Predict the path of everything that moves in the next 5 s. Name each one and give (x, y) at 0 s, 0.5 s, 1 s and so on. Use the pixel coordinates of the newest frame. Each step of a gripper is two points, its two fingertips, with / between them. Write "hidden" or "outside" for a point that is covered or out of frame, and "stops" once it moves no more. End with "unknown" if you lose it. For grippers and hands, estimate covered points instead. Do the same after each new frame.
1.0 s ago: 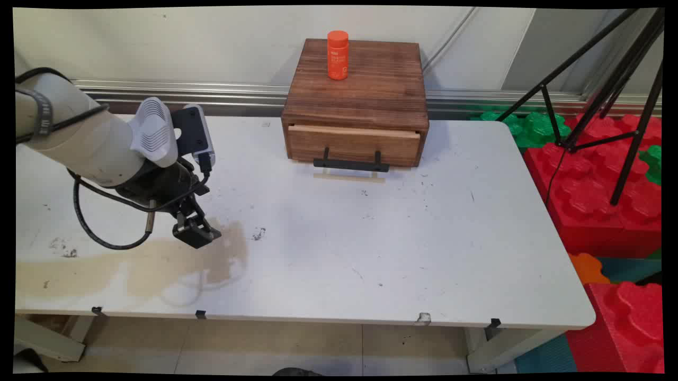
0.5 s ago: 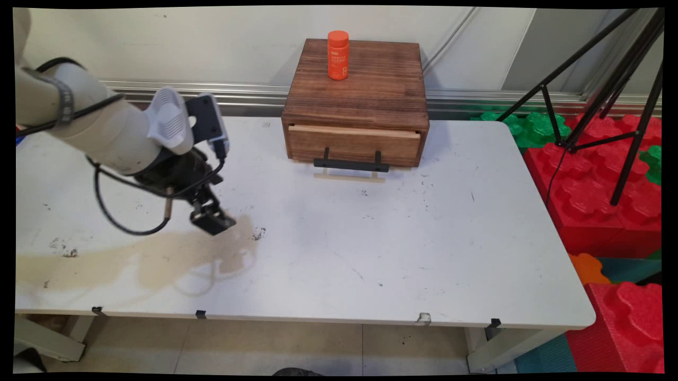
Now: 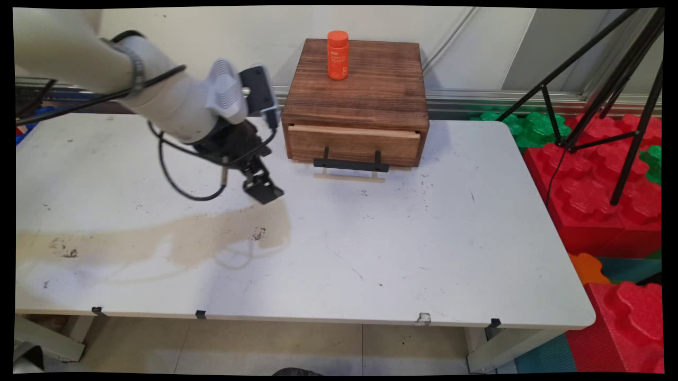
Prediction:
wooden drawer with black handle: (355, 116) (355, 116) (355, 116) (355, 117) (355, 118) (355, 120) (354, 130) (353, 141) (353, 151) (352, 160) (351, 171)
blue tube: hidden hidden hidden hidden hidden hidden hidden (373, 131) (373, 136) (373, 146) (372, 155)
black robot gripper: (281, 195)/(268, 166) (318, 183)/(307, 157) (339, 185)/(331, 158) (349, 191)/(342, 161) (356, 197)/(350, 165) (362, 205)/(356, 171) (361, 218)/(355, 182) (360, 234)/(354, 197) (358, 250)/(352, 211) (357, 265)/(351, 224) (355, 280)/(349, 237)

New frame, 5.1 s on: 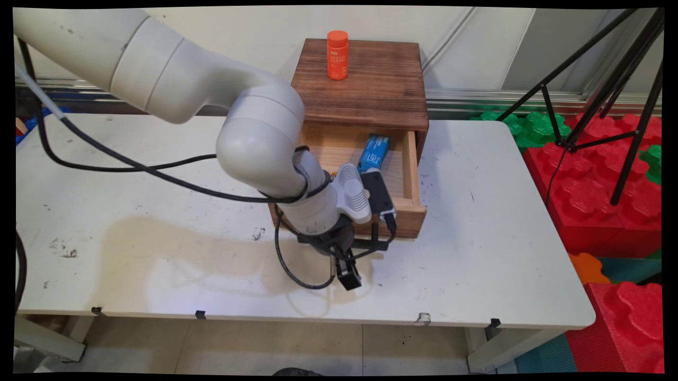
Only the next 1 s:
wooden drawer with black handle: (351, 174) (351, 181) (350, 187)
black robot gripper: (354, 285)/(349, 241) (351, 296)/(345, 251) (349, 304)/(343, 258)

